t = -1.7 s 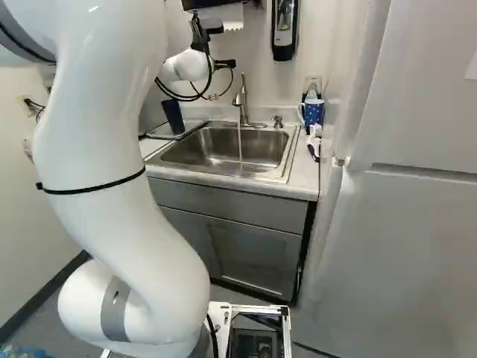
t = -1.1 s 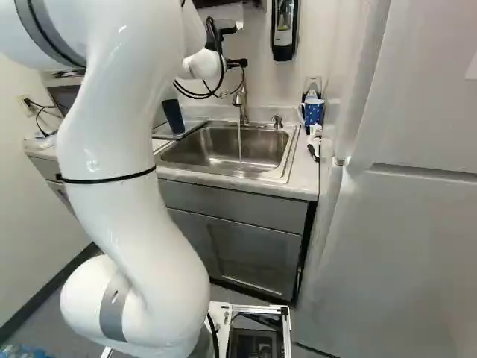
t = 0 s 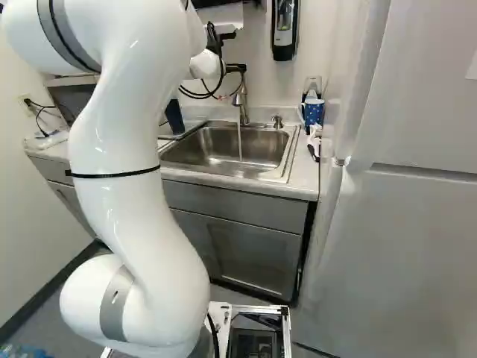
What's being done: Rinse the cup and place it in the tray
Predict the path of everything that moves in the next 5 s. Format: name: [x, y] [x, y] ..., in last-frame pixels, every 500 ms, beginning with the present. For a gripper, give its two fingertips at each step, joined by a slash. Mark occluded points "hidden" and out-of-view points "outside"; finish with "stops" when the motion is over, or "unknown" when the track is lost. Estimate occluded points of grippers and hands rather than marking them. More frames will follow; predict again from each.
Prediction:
black robot gripper: [216, 68]/[245, 69] [215, 69]/[244, 70] [215, 70]/[244, 71] [214, 71]/[243, 72] [212, 72]/[241, 73] [210, 73]/[240, 73] [209, 74]/[240, 74] [207, 75]/[239, 75] [209, 78]/[242, 78] [212, 89]/[248, 87] [214, 106]/[251, 104]

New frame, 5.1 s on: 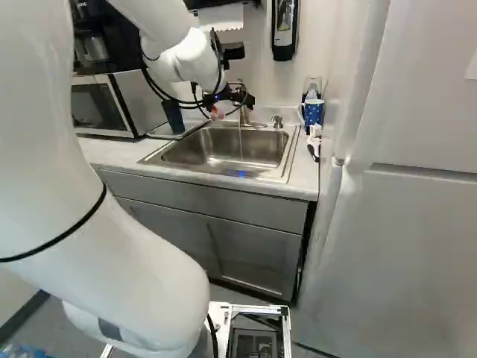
black robot gripper: [214, 110]/[251, 108] [214, 119]/[250, 118] [213, 128]/[248, 128] [215, 110]/[250, 109] [217, 89]/[252, 90] [217, 77]/[251, 77] [217, 70]/[249, 70] [216, 65]/[247, 65] [214, 67]/[245, 67] [214, 69]/[244, 69] [214, 72]/[244, 73]

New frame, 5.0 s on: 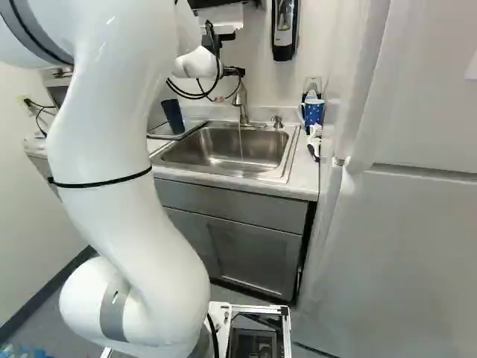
metal faucet lever: [242, 84] [242, 85] [241, 86] [241, 86] [241, 86] [241, 86] [241, 86] [241, 86] [242, 85] [247, 84] [256, 82]
black robot gripper: [214, 72]/[244, 73] [213, 76]/[243, 77] [213, 80]/[244, 81] [213, 84]/[246, 85] [214, 91]/[248, 92] [212, 113]/[248, 113] [211, 123]/[248, 122] [211, 129]/[248, 128] [211, 134]/[247, 133] stops

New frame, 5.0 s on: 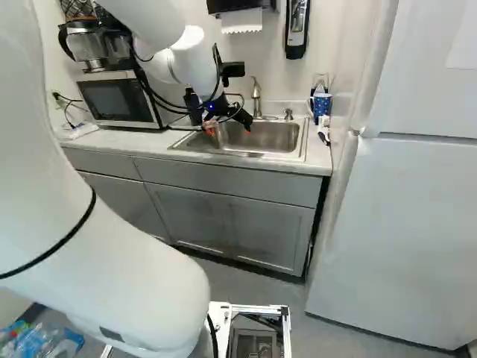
metal faucet lever: [256, 82] [253, 80] [245, 80] [240, 79] stops
black robot gripper: [211, 134]/[247, 133] [211, 134]/[247, 133] [211, 134]/[247, 133] [211, 134]/[247, 133] [211, 134]/[247, 133] [211, 135]/[247, 135] [209, 136]/[247, 137] [209, 140]/[246, 139] [207, 146]/[244, 146] [205, 153]/[242, 154] [202, 161]/[240, 162]

